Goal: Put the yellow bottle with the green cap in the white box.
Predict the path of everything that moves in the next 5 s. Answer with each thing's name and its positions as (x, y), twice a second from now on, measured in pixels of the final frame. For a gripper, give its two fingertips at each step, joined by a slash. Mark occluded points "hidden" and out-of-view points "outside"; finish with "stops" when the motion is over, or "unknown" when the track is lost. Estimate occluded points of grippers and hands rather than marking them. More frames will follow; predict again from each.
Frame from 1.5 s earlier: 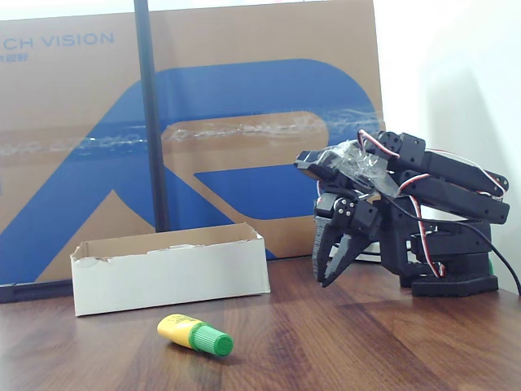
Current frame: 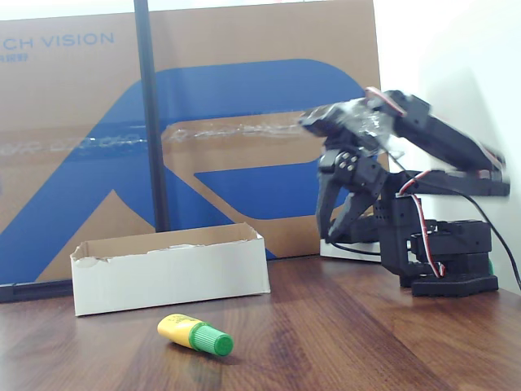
yellow bottle with green cap: (195, 335) (195, 335) (195, 335) (195, 335) (195, 335) (195, 335) (195, 335) (195, 335) (204, 332) (210, 290) (190, 198)
black robot gripper: (323, 238)/(328, 243) (302, 247)/(308, 252) (263, 256)/(280, 264) (220, 266)/(251, 277) (207, 288)/(243, 299) (209, 309)/(245, 317) (203, 316)/(242, 322) (196, 323)/(238, 328) (205, 334)/(241, 333) (213, 304)/(235, 300) (183, 199)/(203, 209)

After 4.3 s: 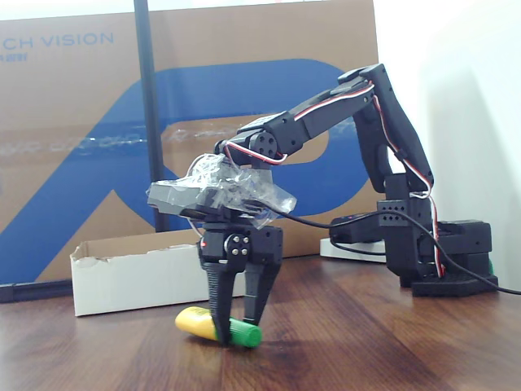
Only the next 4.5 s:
yellow bottle with green cap: (217, 327) (198, 235) (188, 189) (191, 210) (194, 232) hidden hidden hidden hidden hidden
black robot gripper: (225, 345)/(248, 336) (195, 241)/(216, 245) (176, 187)/(195, 199) (174, 210)/(190, 219) (172, 233)/(186, 239) (171, 243)/(185, 249) (169, 246)/(188, 252) (208, 250)/(222, 256) (246, 254)/(255, 260) (285, 258)/(289, 264)

